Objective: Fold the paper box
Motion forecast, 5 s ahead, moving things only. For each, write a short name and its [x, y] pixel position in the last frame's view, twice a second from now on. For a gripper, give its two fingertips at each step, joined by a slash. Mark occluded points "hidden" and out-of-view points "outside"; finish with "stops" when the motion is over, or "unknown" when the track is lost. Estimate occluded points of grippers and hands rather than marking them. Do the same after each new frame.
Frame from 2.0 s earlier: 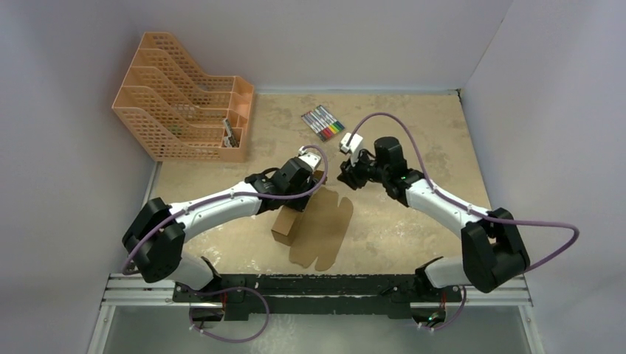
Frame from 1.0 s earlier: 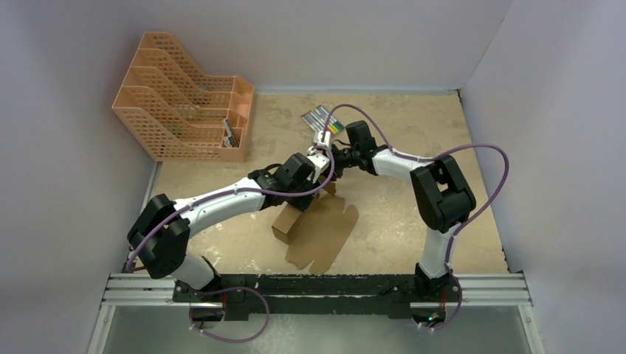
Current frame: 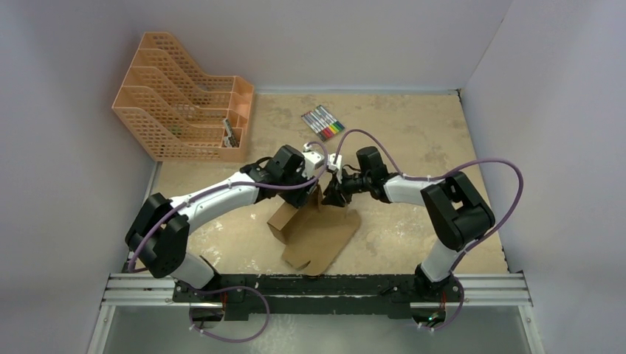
brown cardboard box: [313, 227] [312, 225] [312, 221] [312, 219] [309, 217] [308, 216] [308, 216] [314, 218] [317, 214] [320, 210] [323, 206]
robot's left gripper: [295, 193]/[307, 202] [297, 192]/[307, 200] [296, 190]/[307, 198] [295, 188]/[306, 196] [293, 187]/[304, 195] [291, 187]/[303, 195] [293, 187]/[304, 196] [299, 187]/[310, 195] [302, 187]/[313, 192] stops
robot's right gripper: [321, 202]/[322, 194] [316, 201]/[317, 195] [314, 190]/[314, 190] [316, 184]/[318, 180] [311, 185]/[315, 177] [307, 186]/[311, 178] [307, 187]/[310, 180] [306, 181]/[308, 178] [309, 176]/[310, 175] [312, 175]/[313, 173] [315, 169]/[326, 158]

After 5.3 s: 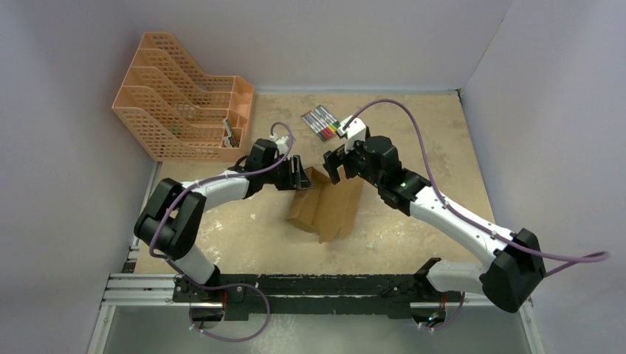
brown cardboard box: [325, 203] [311, 199] [306, 199] [314, 195] [320, 190] [320, 187] stops
robot's left gripper: [301, 186]/[312, 185] [290, 196]/[299, 189] [281, 189]/[290, 181] [296, 212]/[308, 204] [324, 210]/[335, 202] [286, 185]/[302, 179] [251, 163]/[273, 167] [265, 150]/[281, 162] [274, 150]/[284, 166] [281, 151]/[286, 168] [288, 159]/[289, 164]
robot's right gripper: [324, 163]/[348, 147] [335, 154]/[364, 145] [332, 166]/[361, 162] [313, 173]/[336, 170] [299, 167]/[320, 157] [326, 166]/[349, 151] [347, 196]/[368, 182] [350, 197]/[360, 186] [354, 189]/[354, 189] [354, 187]/[354, 187] [352, 184]/[352, 184]

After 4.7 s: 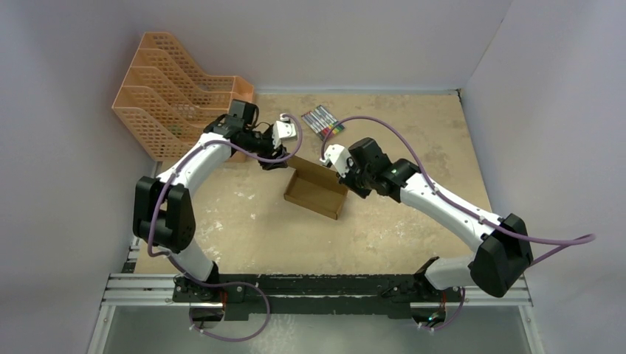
robot's left gripper: [285, 152]/[288, 166] [289, 163]/[289, 165] [285, 165]/[287, 166] [282, 167]/[284, 167] [283, 170]/[285, 169] [287, 176]/[289, 175] [284, 191]/[286, 191] [277, 199]/[287, 199] [256, 201]/[278, 195] [259, 183]/[278, 177] [278, 206]/[287, 203]
robot's right gripper: [353, 185]/[353, 185] [352, 182]/[352, 182] [349, 173]/[349, 173] [341, 167]/[341, 167] [339, 167]/[339, 167] [342, 176]/[342, 176] [336, 190]/[345, 189] [331, 188]/[358, 184] [330, 176]/[358, 175] [333, 198]/[359, 196] [332, 208]/[357, 205]

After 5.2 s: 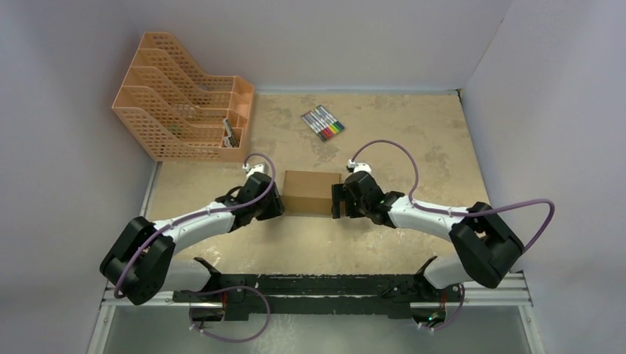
brown cardboard box: [312, 193] [313, 192] [312, 192] [312, 193] [313, 194] [314, 195] [314, 195] [314, 193] [311, 185] [293, 184] [292, 189]
robot's left gripper: [274, 211]/[284, 208] [276, 181]/[292, 177] [280, 189]/[290, 187] [275, 189]/[291, 187] [285, 199]/[299, 196] [258, 192]/[277, 189] [231, 194]/[251, 185] [237, 196]/[255, 187] [240, 190]/[258, 183] [228, 173]/[244, 166] [248, 183]/[259, 178]
robot's right gripper: [333, 210]/[358, 207] [335, 176]/[360, 174] [331, 188]/[353, 187] [331, 187]/[353, 185] [328, 200]/[349, 197] [326, 204]/[348, 189] [325, 220]/[336, 194] [327, 212]/[333, 193] [322, 194]/[322, 194] [311, 180]/[311, 180] [308, 184]/[308, 184]

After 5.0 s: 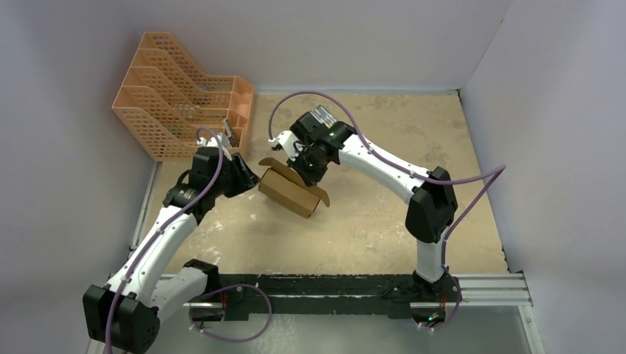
robot's left gripper: [248, 184]/[259, 179] [254, 183]/[267, 178] [242, 166]/[260, 167] [250, 162]/[265, 169] [260, 165]/[269, 172] [266, 170]/[267, 171] [265, 187]/[267, 187] [265, 186]/[267, 186] [264, 189]/[265, 189] [262, 192]/[264, 192] [259, 194]/[261, 194]
robot's right gripper: [308, 184]/[308, 184] [305, 187]/[312, 177] [320, 193]/[334, 183] [320, 195]/[326, 191] [323, 192]/[323, 192] [326, 191]/[326, 191] [328, 183]/[328, 183] [326, 179]/[326, 179] [325, 183]/[325, 183] stops

